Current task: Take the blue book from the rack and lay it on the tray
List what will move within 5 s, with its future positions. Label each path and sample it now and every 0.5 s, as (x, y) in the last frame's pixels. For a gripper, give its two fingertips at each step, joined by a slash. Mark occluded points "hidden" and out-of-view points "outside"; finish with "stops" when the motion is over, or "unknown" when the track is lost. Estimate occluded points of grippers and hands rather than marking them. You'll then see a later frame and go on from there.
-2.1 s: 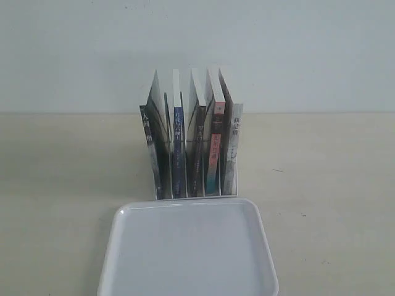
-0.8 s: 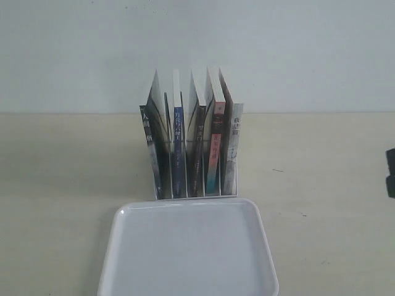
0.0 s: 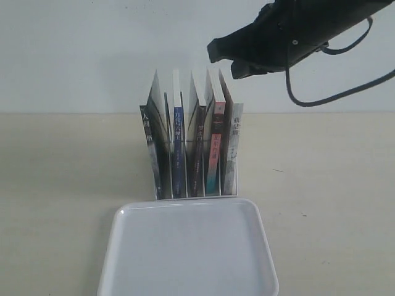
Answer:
blue book: (178, 138) (178, 138) (178, 138) (178, 138) (178, 139) (169, 140) stops
white-spined book: (230, 137) (230, 137) (230, 137) (232, 137) (234, 137) (227, 128) (229, 109) (230, 108) (231, 102) (233, 85) (234, 79)
red and teal book: (214, 135) (214, 135) (214, 135) (214, 134) (214, 134) (204, 134) stops
robot's right gripper: (228, 73)/(233, 73) (211, 88)/(235, 85) (221, 88)/(244, 86) (219, 102)/(242, 100) (224, 105)/(234, 104) (216, 93)/(227, 92) (220, 70)/(232, 69) (223, 69)/(235, 69) (223, 66)/(235, 66) (227, 40)/(240, 41) (228, 36)/(241, 37)

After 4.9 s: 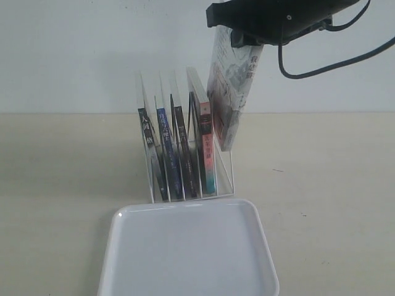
white-spined book: (233, 81) (235, 68) (236, 64) (235, 79) (232, 105) (230, 123) (228, 127) (226, 136) stops
robot's right gripper: (228, 39)/(240, 39) (233, 15)/(247, 16) (233, 15)/(247, 16) (231, 27)/(245, 28) (225, 68)/(237, 68) (221, 86)/(233, 86) (219, 83)/(230, 82) (213, 90)/(231, 89) (212, 75)/(236, 75) (202, 23)/(230, 24) (185, 85)/(209, 83)

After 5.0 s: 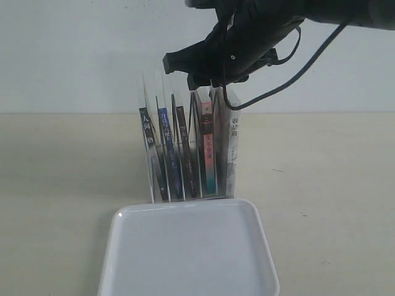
red and teal book: (204, 134) (204, 134) (204, 134) (205, 134) (206, 130) (208, 112) (209, 105) (207, 114) (204, 118) (205, 126) (210, 135)
robot's right gripper: (185, 85)/(209, 83) (182, 98)/(205, 96) (187, 103)/(201, 101) (188, 104)/(200, 102) (190, 99)/(202, 98) (197, 64)/(209, 63) (198, 52)/(210, 51) (191, 69)/(203, 68) (186, 68)/(197, 67) (187, 80)/(198, 79) (183, 92)/(212, 88)

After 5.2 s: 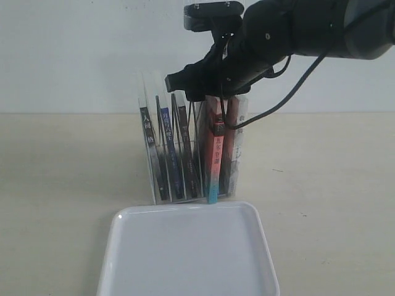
robot's right gripper: (184, 96)/(214, 91) (188, 64)/(214, 62) (161, 45)/(190, 40) (146, 67)/(175, 61) (120, 76)/(149, 69) (145, 83)/(162, 79) (144, 95)/(160, 91) (146, 102)/(163, 98) (149, 104)/(165, 100) (151, 113)/(166, 109) (158, 113)/(164, 111)

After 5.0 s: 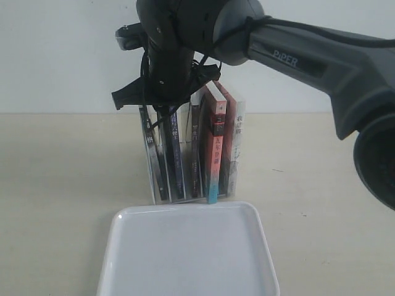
blue book: (173, 139) (173, 130) (175, 114) (178, 94) (183, 70) (189, 43) (222, 37) (296, 51) (340, 104) (336, 171) (298, 202)
robot's right gripper: (158, 113)/(164, 111) (159, 110)/(166, 109) (161, 82)/(168, 80) (166, 47)/(174, 45) (172, 20)/(182, 18) outside outside outside (380, 27)/(393, 27) (356, 123)/(369, 122) (282, 150)/(293, 148)

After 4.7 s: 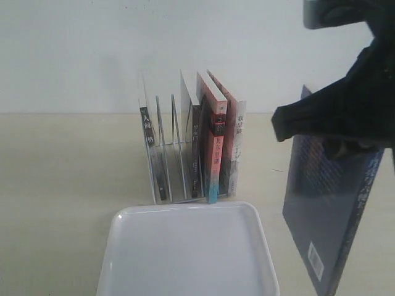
blue book: (330, 196) (277, 206) (263, 206) (253, 215) (251, 217) (243, 222) (219, 230) (198, 243) (183, 253) stops
robot's right gripper: (326, 148)/(338, 146) (269, 162)/(280, 161) (248, 163)/(258, 161) (235, 178)/(244, 176) (237, 177)/(246, 175) (214, 183)/(233, 178) (169, 182)/(200, 178) (164, 181)/(196, 176) (179, 166)/(211, 158) (247, 248)/(276, 230) outside

